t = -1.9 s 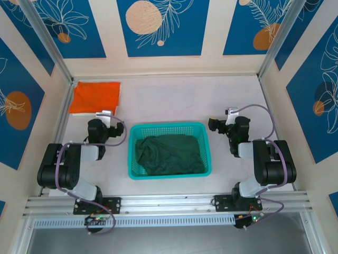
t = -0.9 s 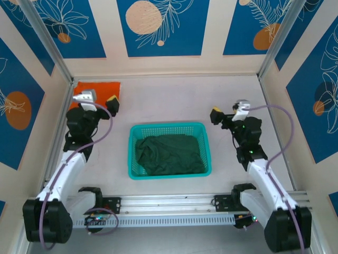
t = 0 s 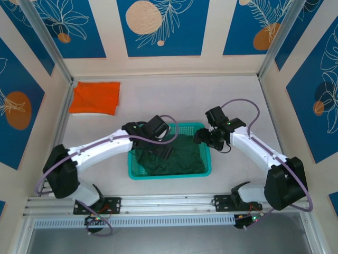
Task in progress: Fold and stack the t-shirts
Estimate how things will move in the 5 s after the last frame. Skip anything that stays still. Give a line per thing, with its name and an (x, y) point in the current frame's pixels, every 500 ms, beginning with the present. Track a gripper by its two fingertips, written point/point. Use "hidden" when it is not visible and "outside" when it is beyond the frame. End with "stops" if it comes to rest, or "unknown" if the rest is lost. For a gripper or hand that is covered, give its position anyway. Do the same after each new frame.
dark green t-shirt: (170, 155) (156, 135) (142, 115) (128, 95) (136, 108) (145, 121) (150, 129) (152, 128) (156, 129) (160, 130) (160, 130)
teal plastic basket: (170, 151) (175, 139) (180, 128) (185, 116) (212, 106) (240, 96) (257, 91) stops
robot's left gripper: (153, 144)/(167, 151) (158, 152)/(158, 152) (162, 114)/(162, 114) (112, 49)/(112, 49) (113, 74)/(113, 74) (139, 87)/(139, 87) (146, 89)/(146, 89) (155, 87)/(155, 87) (139, 97)/(154, 96) (131, 158)/(144, 154) (137, 154)/(142, 153)
robot's right gripper: (198, 141)/(211, 145) (203, 145)/(215, 149) (205, 148)/(207, 149) (213, 126)/(215, 128) (248, 119)/(248, 122) (261, 114)/(261, 117) (265, 109)/(266, 123) (252, 92)/(257, 111) (186, 124)/(196, 131) (173, 153)/(184, 156) (176, 154)/(179, 155)

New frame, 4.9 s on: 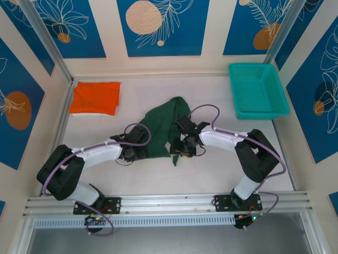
dark green t-shirt: (160, 130) (162, 128) (156, 135) (161, 128) (171, 133) (171, 134) (171, 134) (171, 134) (173, 134) (176, 136) (206, 140)
robot's left gripper: (135, 156)/(143, 155) (137, 146)/(137, 146) (107, 99)/(107, 99) (105, 108)/(106, 107) (115, 129)/(127, 121) (129, 149)/(140, 144) (128, 145)/(137, 143) (133, 143)/(133, 143) (120, 117)/(120, 117) (96, 79)/(96, 79) (90, 56)/(90, 56)
robot's right gripper: (173, 153)/(181, 155) (185, 146)/(186, 146) (210, 125)/(210, 125) (221, 123)/(221, 123) (217, 133)/(227, 140) (195, 154)/(204, 157) (194, 150)/(202, 152) (199, 149)/(199, 149) (196, 130)/(197, 130) (217, 100)/(217, 100) (230, 82)/(231, 82)

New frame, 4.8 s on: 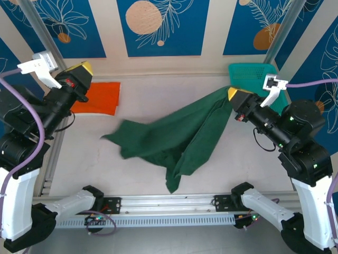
dark green t-shirt: (178, 137) (221, 144) (221, 149) (220, 151) (217, 150) (199, 140) (173, 128) (161, 131) (167, 126) (171, 124) (171, 123)
robot's left gripper: (90, 63)/(90, 63) (129, 85)/(136, 84) (180, 126)/(189, 126) (197, 143)/(203, 145) (198, 145)/(198, 145) (175, 109)/(175, 109) (81, 84)/(81, 84) (93, 48)/(93, 48) (113, 74)/(130, 71) (123, 111)/(137, 109) (124, 148)/(134, 147)
robot's right gripper: (231, 89)/(231, 89) (220, 90)/(221, 90) (236, 122)/(237, 123) (245, 141)/(246, 141) (244, 141)/(245, 141) (229, 128)/(229, 128) (229, 104)/(229, 104) (219, 74)/(219, 74) (210, 72)/(223, 77) (210, 105)/(227, 114) (218, 142)/(227, 152)

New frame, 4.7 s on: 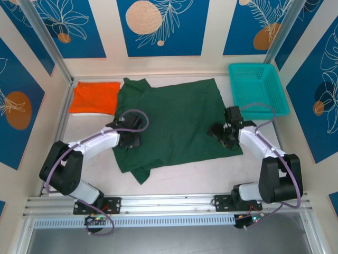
robot's left gripper: (126, 143)/(136, 142) (122, 140)/(132, 138) (125, 130)/(137, 128) (136, 174)/(144, 174) (147, 172)/(153, 173) (143, 171)/(143, 171) (132, 179)/(132, 179) (132, 184)/(132, 184) (132, 185)/(132, 185) (130, 182)/(130, 182) (129, 182)/(129, 182)
robot's right gripper: (210, 133)/(223, 142) (222, 140)/(230, 152) (223, 134)/(232, 148) (225, 146)/(234, 158) (227, 148)/(236, 160) (234, 150)/(241, 161) (241, 154)/(246, 164) (241, 149)/(245, 158) (241, 153)/(244, 158) (242, 155)/(243, 156) (242, 148)/(245, 154)

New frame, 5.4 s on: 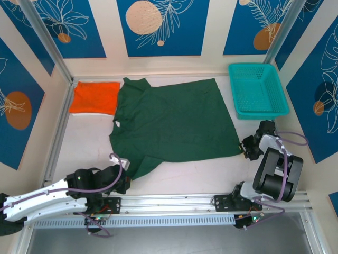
dark green t-shirt: (170, 124) (170, 124) (170, 124) (170, 125) (170, 125) (169, 127) (168, 126) (167, 123) (166, 120) (168, 119) (169, 118)
robot's left gripper: (129, 182)/(129, 182) (129, 181)/(129, 181) (129, 181)/(129, 181) (129, 181)/(129, 181) (128, 181)/(128, 181) (125, 180)/(125, 180) (115, 174)/(115, 174) (116, 147)/(116, 147) (125, 134)/(125, 134) (126, 121)/(127, 120) (118, 103)/(128, 103)
robot's right gripper: (241, 148)/(243, 152) (241, 148)/(244, 154) (242, 150)/(245, 155) (241, 152)/(243, 156) (242, 152)/(242, 152) (237, 156)/(237, 156) (235, 161)/(236, 162) (232, 143)/(233, 144) (232, 128)/(232, 129) (232, 126)/(232, 126) (231, 122)/(241, 128)

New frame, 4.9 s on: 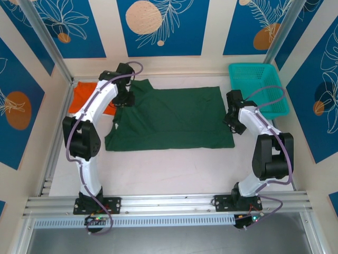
dark green t-shirt: (168, 117) (169, 118) (169, 118) (170, 121) (171, 126) (172, 129) (172, 131) (174, 134) stops
robot's left gripper: (124, 106)/(127, 106) (117, 120)/(127, 118) (127, 140)/(134, 138) (119, 145)/(127, 144) (114, 150)/(121, 148) (130, 147)/(131, 147) (125, 151)/(126, 151) (116, 158)/(119, 157) (138, 133)/(146, 131) (145, 134)/(152, 134) (145, 139)/(145, 139)
robot's right gripper: (231, 123)/(239, 129) (221, 127)/(228, 134) (207, 137)/(214, 142) (211, 142)/(219, 149) (215, 150)/(225, 160) (231, 156)/(234, 161) (233, 158)/(237, 163) (232, 153)/(239, 165) (180, 128)/(189, 131) (171, 127)/(179, 129) (167, 129)/(175, 131)

